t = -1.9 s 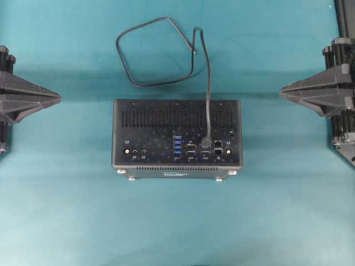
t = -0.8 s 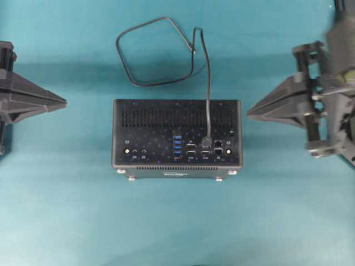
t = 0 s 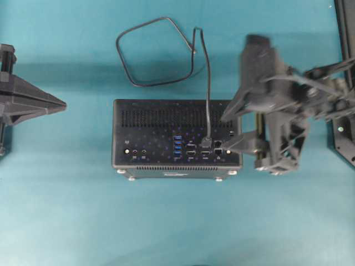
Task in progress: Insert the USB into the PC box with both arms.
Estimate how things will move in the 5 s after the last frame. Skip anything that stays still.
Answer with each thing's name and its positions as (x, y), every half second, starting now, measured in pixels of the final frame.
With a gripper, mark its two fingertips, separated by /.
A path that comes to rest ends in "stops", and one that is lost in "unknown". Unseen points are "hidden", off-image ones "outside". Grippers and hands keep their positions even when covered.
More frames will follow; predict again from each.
black USB cable: (174, 70) (174, 70) (174, 70) (174, 70) (173, 69) (173, 68) (164, 65) (160, 65) stops
robot's right gripper: (227, 149)/(227, 114) (216, 155)/(217, 121) (206, 156)/(207, 124) (205, 154)/(206, 127) (207, 146)/(207, 134) (207, 143)/(207, 138) (187, 132)/(187, 127) (177, 131)/(177, 126) (178, 131)/(178, 127) (179, 133)/(179, 128) (180, 135)/(180, 130)

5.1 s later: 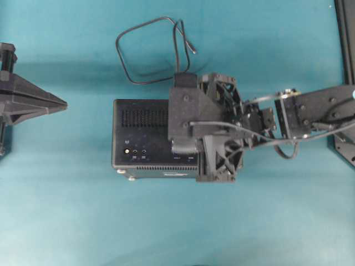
robot's right gripper: (181, 137)/(181, 132) (182, 139)/(182, 135) (183, 136)/(183, 131) (182, 138)/(182, 134) (182, 151)/(183, 123) (176, 145)/(177, 112) (179, 131)/(179, 128) (182, 132)/(182, 129) (181, 132)/(181, 128) (182, 133)/(182, 129) (183, 136)/(184, 133)

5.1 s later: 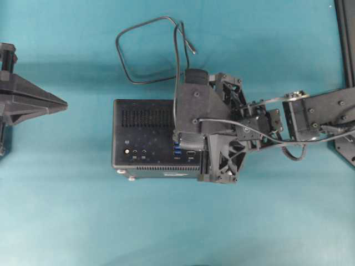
robot's left gripper: (65, 104)/(65, 106) (65, 104)/(65, 106) (65, 104)/(65, 106) (65, 104)/(65, 106) (65, 104)/(65, 106) (64, 103)/(64, 106) (64, 104)/(64, 106) (63, 104)/(63, 106) (63, 106)/(63, 109) (57, 111)/(56, 114) (55, 118)/(55, 120)
robot's right gripper: (183, 136)/(183, 133) (183, 132)/(183, 129) (181, 135)/(181, 132) (181, 129)/(181, 126) (181, 133)/(182, 130) (182, 133)/(182, 130) (183, 132)/(183, 126) (185, 136)/(188, 107) (204, 135)/(206, 99) (225, 139)/(225, 102) (243, 136)/(242, 99)

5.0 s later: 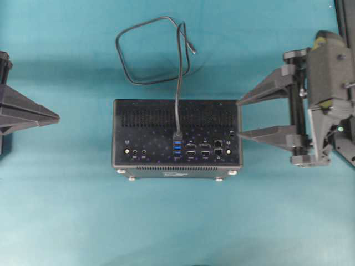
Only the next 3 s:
robot's right gripper: (243, 136)/(242, 99) (252, 135)/(250, 98) (251, 136)/(250, 99) stops

